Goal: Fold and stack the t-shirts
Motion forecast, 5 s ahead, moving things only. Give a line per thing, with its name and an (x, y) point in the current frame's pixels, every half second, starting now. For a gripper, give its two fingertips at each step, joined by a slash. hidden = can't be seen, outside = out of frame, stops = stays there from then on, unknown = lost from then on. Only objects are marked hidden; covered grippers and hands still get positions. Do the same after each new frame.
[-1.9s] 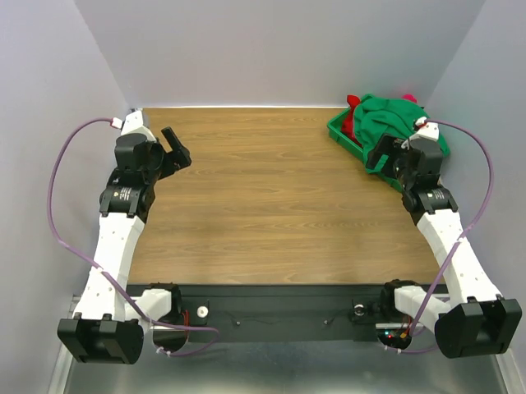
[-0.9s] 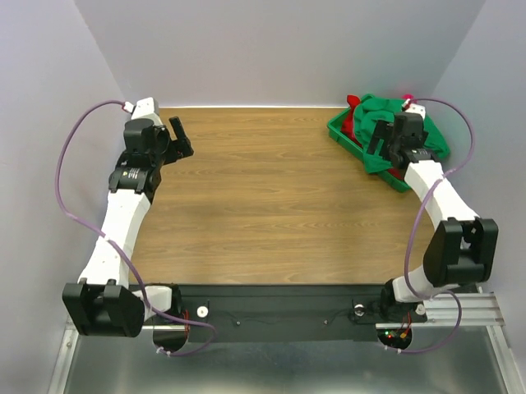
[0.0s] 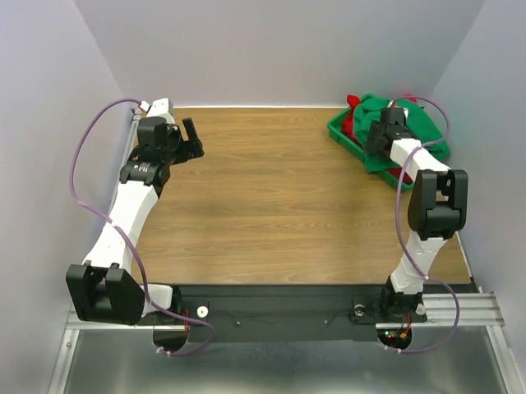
green t-shirt: (394, 131) (395, 131) (402, 116) (407, 94) (337, 84) (275, 154) (257, 185) (261, 185) stops
robot's left gripper: (173, 150)/(201, 144) (169, 149)/(197, 142) (168, 138)/(196, 131) (169, 128)/(198, 122) (173, 122)/(201, 119) (169, 120)/(199, 118) (163, 155)/(192, 148) (137, 193)/(162, 176) (137, 203)/(160, 185) stops
robot's right gripper: (373, 150)/(393, 155) (383, 152)/(384, 152) (416, 93)/(418, 93) (428, 32)/(430, 33) (337, 9)/(339, 9) (313, 45)/(324, 45) (267, 153)/(292, 144) (234, 217)/(248, 203) (234, 253)/(244, 239) (230, 254)/(240, 240) (230, 241)/(237, 233)

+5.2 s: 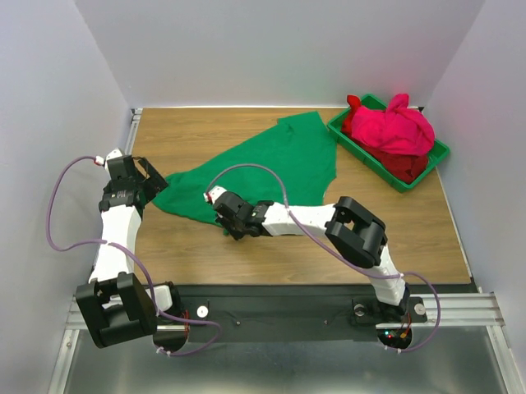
green t-shirt: (262, 183) (270, 177) (272, 176) (274, 176) (275, 175) (276, 173) (278, 170) (279, 167) (276, 158) (263, 148) (268, 159)
robot's left gripper: (139, 201)/(161, 183) (145, 210)/(166, 193) (164, 209)/(179, 199) (170, 218)/(184, 209) (180, 231)/(194, 221) (183, 236)/(198, 227) (194, 233)/(194, 233) (199, 184)/(199, 184) (181, 127)/(181, 127) (182, 116)/(182, 116) (189, 149)/(189, 149)
robot's right gripper: (234, 229)/(234, 229) (284, 211)/(284, 211) (291, 209)/(291, 209) (296, 204)/(296, 204) (301, 202)/(301, 202) (302, 200)/(302, 200) (302, 201)/(302, 201) (309, 183)/(309, 183) (333, 147)/(333, 147) (321, 101)/(345, 101) (268, 160)/(287, 156)

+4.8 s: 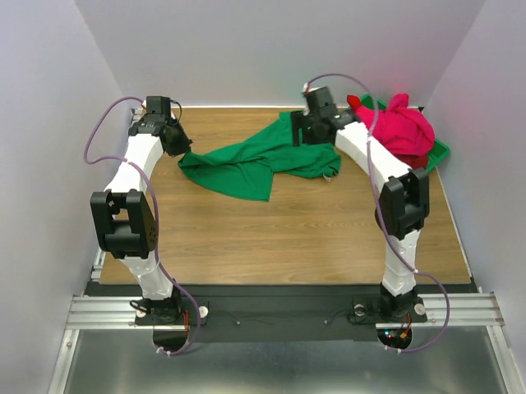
green t-shirt: (268, 159) (268, 159) (268, 159) (269, 157) (269, 156) (267, 156) (269, 157) (282, 172) (285, 176) stops
robot's left gripper: (189, 149)/(189, 149) (189, 152)/(189, 152) (189, 156)/(189, 156) (190, 163)/(190, 163) (186, 163)/(186, 163) (179, 143)/(179, 143) (171, 112)/(171, 112) (190, 160)/(190, 160) (193, 166)/(193, 166) (193, 169)/(193, 169) (194, 175)/(194, 175)
robot's right gripper: (292, 143)/(312, 140) (267, 176)/(285, 173) (269, 161)/(287, 158) (281, 153)/(284, 153) (290, 157)/(293, 157) (315, 137)/(316, 137) (346, 107)/(358, 103) (306, 178)/(325, 171) (310, 201)/(329, 197) (309, 205)/(328, 204) (309, 198)/(327, 198)

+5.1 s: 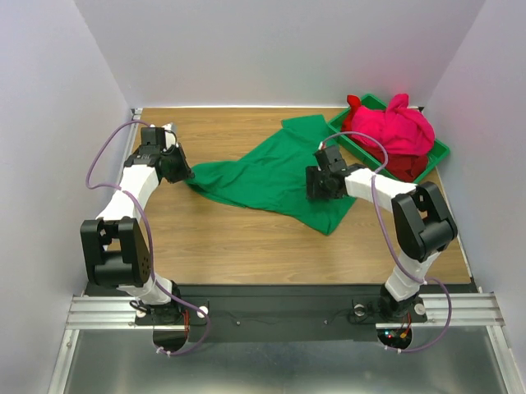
green t-shirt: (285, 176) (285, 176) (285, 176) (286, 175) (287, 166) (289, 149) (312, 164) (287, 208) (265, 166) (286, 105) (298, 158)
robot's left gripper: (194, 175)/(194, 175) (193, 175)/(193, 175) (193, 176)/(193, 176) (193, 176)/(193, 176) (191, 156)/(191, 156) (166, 116)/(166, 116) (125, 125)/(125, 125) (167, 107)/(167, 107) (174, 96)/(174, 96) (152, 81)/(152, 81) (121, 102)/(121, 102)
robot's right gripper: (309, 196)/(327, 196) (308, 193)/(324, 194) (310, 194)/(319, 194) (317, 196)/(317, 196) (343, 152)/(343, 152) (396, 88)/(396, 88) (483, 58)/(483, 58) (377, 70)/(377, 70) (334, 62)/(334, 62) (377, 39)/(377, 39) (463, 23)/(463, 23)

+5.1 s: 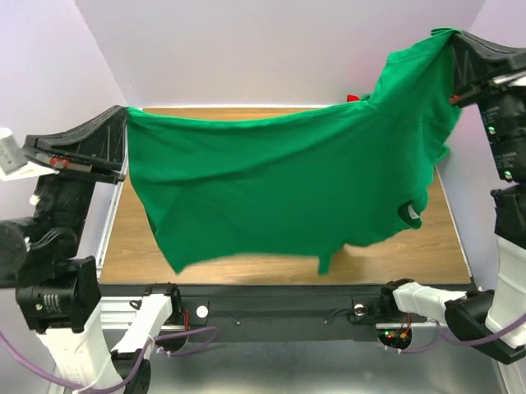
green t-shirt: (300, 168) (273, 202) (271, 208) (268, 213) (268, 213) (267, 210) (263, 198) (259, 186) stops
robot's left gripper: (125, 104)/(125, 104) (153, 117)/(153, 117) (132, 133)/(157, 116) (182, 172)/(206, 159) (198, 191)/(220, 180) (198, 186)/(220, 175) (193, 169)/(215, 160) (192, 152)/(214, 144) (161, 136)/(188, 125) (155, 195)/(180, 180) (159, 221)/(182, 203)
robot's right gripper: (454, 24)/(454, 24) (324, 58)/(324, 58) (280, 107)/(304, 99) (299, 157)/(323, 149) (301, 181)/(324, 175) (296, 181)/(319, 177) (288, 165)/(310, 161) (282, 157)/(304, 153) (294, 140)/(319, 136) (327, 213)/(353, 217) (334, 231)/(358, 238)

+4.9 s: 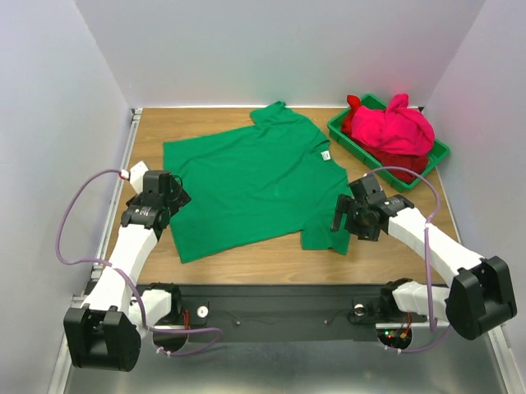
green t-shirt: (258, 184) (258, 184) (258, 184) (258, 184) (258, 184) (258, 183) (258, 183) (259, 182) (264, 174) stops
robot's left gripper: (158, 215)/(181, 197) (158, 221)/(181, 203) (160, 223)/(182, 204) (160, 224)/(182, 205) (163, 235)/(182, 212) (178, 248)/(195, 225) (191, 248)/(209, 226) (203, 231)/(223, 214) (213, 200)/(235, 188) (205, 206)/(226, 187) (197, 238)/(212, 218)
robot's right gripper: (333, 229)/(358, 236) (336, 241)/(358, 247) (340, 252)/(352, 256) (345, 252)/(345, 252) (348, 226)/(348, 226) (353, 220)/(353, 220) (355, 211)/(355, 211) (353, 208)/(353, 208) (351, 201)/(351, 201) stops

